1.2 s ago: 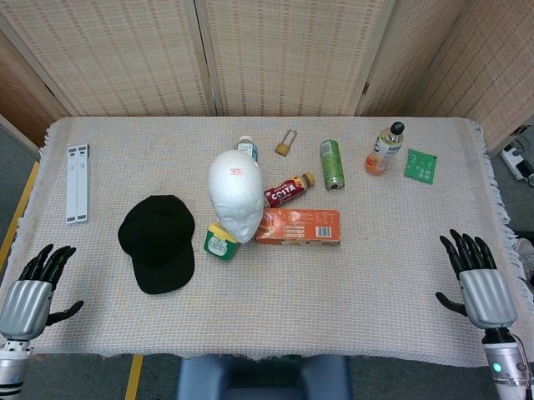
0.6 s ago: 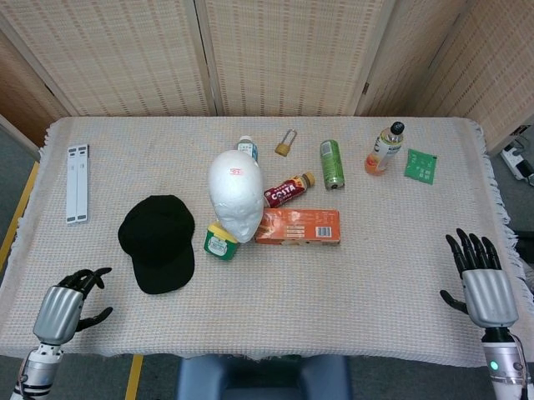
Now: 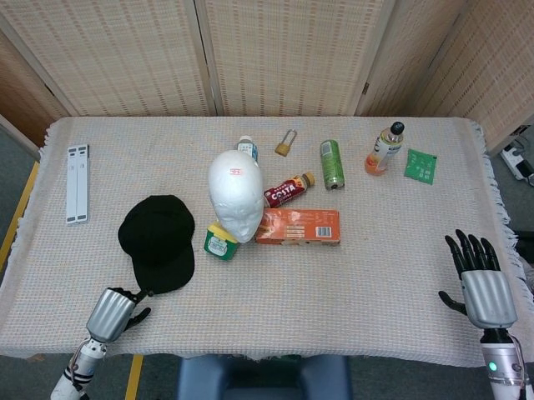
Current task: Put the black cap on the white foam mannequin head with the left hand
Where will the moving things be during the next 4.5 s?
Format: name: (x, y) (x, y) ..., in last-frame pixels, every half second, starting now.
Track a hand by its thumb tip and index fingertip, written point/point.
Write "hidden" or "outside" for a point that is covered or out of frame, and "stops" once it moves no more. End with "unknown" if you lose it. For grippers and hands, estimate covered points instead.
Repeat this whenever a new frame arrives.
black cap: (158, 242) (158, 242) (158, 242) (158, 239) (155, 222) (136, 159) (181, 144) (228, 175) (238, 198) (238, 202)
left hand: (149, 309)/(150, 292) (162, 299)/(166, 287) (164, 291)/(169, 274) (155, 283)/(157, 268) (143, 261)/(143, 247) (119, 191)/(108, 182) (169, 178)/(161, 171) (217, 214)/(217, 205) (218, 243)/(224, 221) (141, 269)/(138, 225)
right hand: (440, 292)/(446, 237) (444, 294)/(453, 237) (444, 296)/(453, 238) (442, 298)/(449, 239) (441, 299)/(446, 241) (439, 302)/(443, 243) (444, 299)/(451, 240) (449, 297)/(458, 237) (450, 297)/(460, 238) (445, 299)/(453, 240)

